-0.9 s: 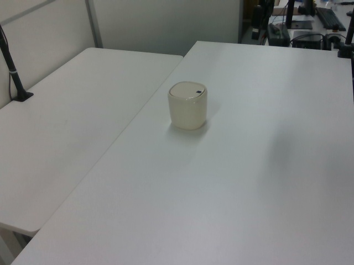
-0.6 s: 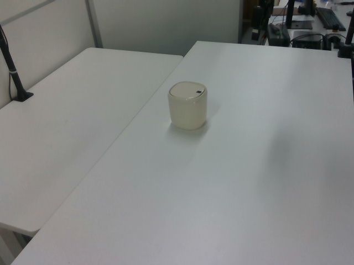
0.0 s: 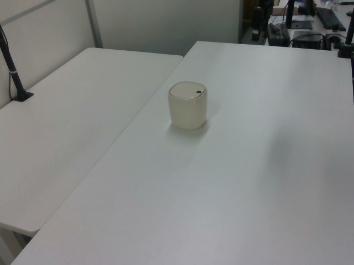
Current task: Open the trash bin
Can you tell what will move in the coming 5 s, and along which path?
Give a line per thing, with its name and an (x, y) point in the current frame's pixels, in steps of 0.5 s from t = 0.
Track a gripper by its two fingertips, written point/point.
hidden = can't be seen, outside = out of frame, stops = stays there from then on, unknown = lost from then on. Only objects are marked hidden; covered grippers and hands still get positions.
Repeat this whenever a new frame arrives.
gripper: (263, 32)/(255, 41) (258, 32)/(253, 42) (235, 41)/(230, 50) (202, 61)/(201, 61) (192, 82)/(192, 82) (192, 91)/(191, 91) (192, 92)/(192, 92) (193, 91)/(193, 91) (200, 71)/(200, 71) (226, 49)/(226, 49) (253, 39)/(252, 39)

